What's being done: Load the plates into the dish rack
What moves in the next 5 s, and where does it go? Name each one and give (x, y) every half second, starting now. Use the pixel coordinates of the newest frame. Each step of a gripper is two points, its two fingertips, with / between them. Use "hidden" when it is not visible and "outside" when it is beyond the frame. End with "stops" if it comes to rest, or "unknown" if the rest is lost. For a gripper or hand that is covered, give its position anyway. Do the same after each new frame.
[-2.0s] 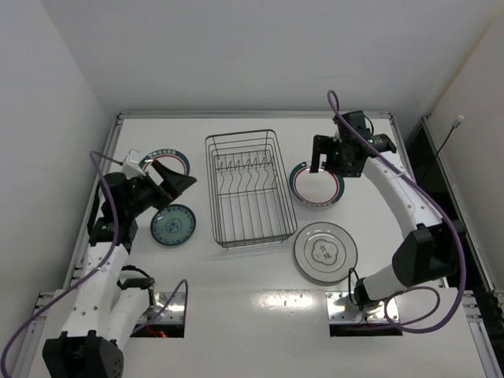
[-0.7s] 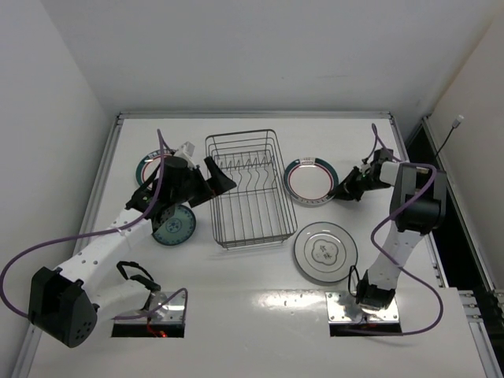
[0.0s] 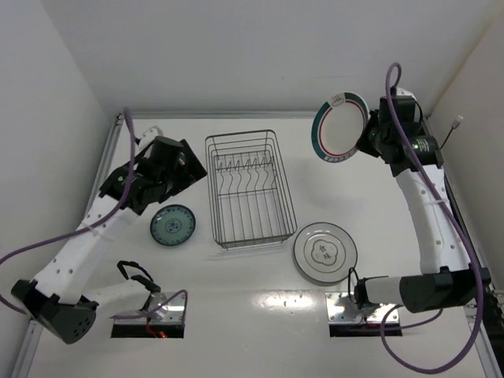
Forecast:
white plate with green and red rim: (340, 128) (300, 136) (287, 145) (277, 153) (272, 160) stops
white plate with green and red rim: (163, 172) (163, 172) (163, 172) (163, 172) (163, 172) (163, 172) (163, 172) (165, 170) (166, 165) (178, 145) (223, 138)
robot's left gripper: (177, 187)/(203, 171) (153, 178)/(182, 164) (125, 185)/(151, 168) (115, 189)/(139, 172) (119, 195)/(142, 179) (127, 193)/(149, 177) (138, 199)/(156, 181) (149, 199)/(156, 186) (154, 185)/(155, 185) (157, 150)/(157, 149) (204, 156)/(204, 156)
robot's right gripper: (360, 141)/(360, 141) (316, 144)/(316, 144) (302, 144)/(302, 144) (289, 148)/(289, 148) (282, 160)/(282, 160) (261, 154)/(281, 151) (281, 130)/(310, 128) (292, 131)/(320, 130) (300, 130)/(330, 129) (265, 137)/(289, 137) (244, 137)/(260, 143)

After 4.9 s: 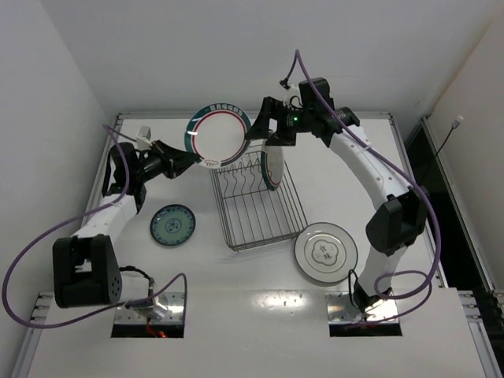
white plate with green and red rim: (218, 135) (239, 145) (260, 150) (270, 155) (267, 158) (265, 162) stops
white plate with thin dark pattern: (325, 253) (325, 253) (325, 253) (325, 253) (325, 253) (325, 253) (325, 253) (325, 253) (326, 253) (328, 242) (327, 219)
robot's left gripper: (199, 155)/(199, 155) (216, 171)/(218, 165) (172, 184)/(181, 174) (168, 192)/(179, 182) (168, 196)/(178, 186) (168, 197)/(178, 187) (170, 198)/(180, 188) (171, 202)/(181, 192) (166, 202)/(175, 192) (159, 203)/(168, 192) (159, 204)/(168, 193)
robot's right gripper: (246, 137)/(264, 143) (251, 143)/(252, 143) (275, 141)/(276, 141) (278, 148)/(280, 147) (269, 155)/(270, 154) (264, 150)/(277, 146) (310, 160)/(334, 160) (327, 241)/(327, 241) (320, 240)/(320, 240) (321, 230)/(321, 230) (321, 190)/(321, 190)

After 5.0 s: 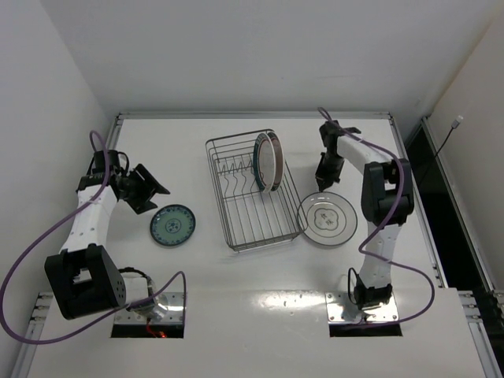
white plate with thin dark pattern: (327, 219) (327, 219) (327, 219) (325, 213) (331, 202) (335, 180) (309, 138) (277, 140) (267, 151) (262, 152) (258, 149)
robot's left gripper: (159, 204)/(168, 193) (160, 203)/(169, 192) (161, 203)/(169, 192) (161, 203)/(169, 192) (164, 199)/(172, 189) (174, 197)/(182, 187) (173, 197)/(181, 188) (167, 199)/(176, 190) stops
robot's right gripper: (321, 190)/(321, 190) (353, 205)/(368, 216) (349, 227)/(359, 237) (344, 228)/(345, 229) (358, 201)/(358, 201) (362, 180)/(362, 180) (354, 134)/(354, 134) (290, 130)/(290, 130) (283, 136)/(283, 136) (272, 137)/(272, 137) (265, 130)/(265, 130)

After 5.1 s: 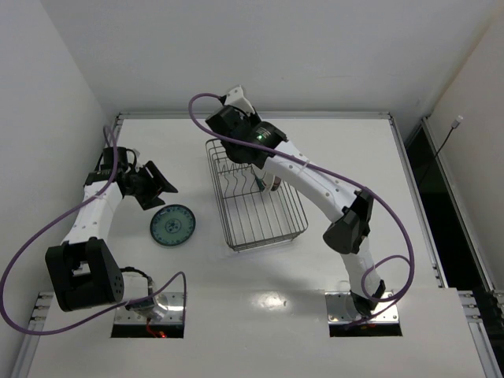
white plate with thin dark pattern: (257, 148) (257, 157) (256, 157) (256, 148) (255, 164) stops
small blue-green patterned plate: (173, 225) (173, 225) (173, 225) (173, 225) (173, 225) (173, 225) (173, 225) (174, 223) (176, 213) (175, 186) (185, 167)
robot's left gripper: (167, 200)/(176, 191) (166, 200)/(176, 191) (166, 200)/(176, 192) (166, 200)/(176, 192) (166, 201)/(176, 192) (170, 223)/(178, 213) (169, 237)/(175, 225) (170, 244)/(174, 231) (170, 232)/(170, 231) (167, 204)/(167, 204) (175, 183)/(175, 183)
robot's right gripper: (265, 130)/(265, 130) (263, 137)/(263, 137) (262, 137)/(262, 137) (265, 132)/(265, 132) (259, 144)/(259, 144) (254, 156)/(263, 152) (244, 141)/(265, 134) (241, 138)/(263, 132) (243, 146)/(265, 139) (245, 154)/(267, 147) (230, 171)/(246, 169)

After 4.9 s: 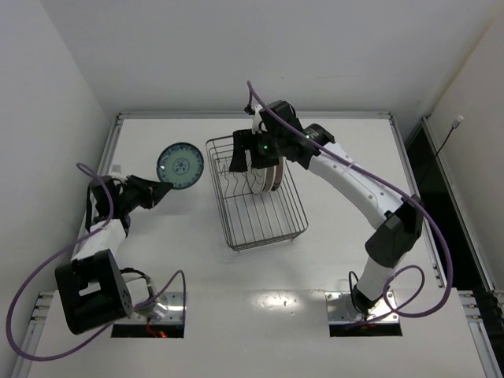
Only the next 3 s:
small blue-green patterned plate: (180, 166) (206, 172) (220, 149) (236, 136) (248, 156) (251, 169) (250, 172)
robot's left gripper: (173, 184)/(173, 184) (194, 189)/(194, 189) (204, 192)/(205, 189) (189, 202)/(194, 195) (188, 208)/(193, 200) stops
robot's right gripper: (231, 169)/(249, 166) (217, 176)/(230, 177) (224, 176)/(225, 176) (248, 145)/(249, 145) (258, 164)/(259, 164) (253, 175)/(255, 174) (244, 174)/(256, 171)

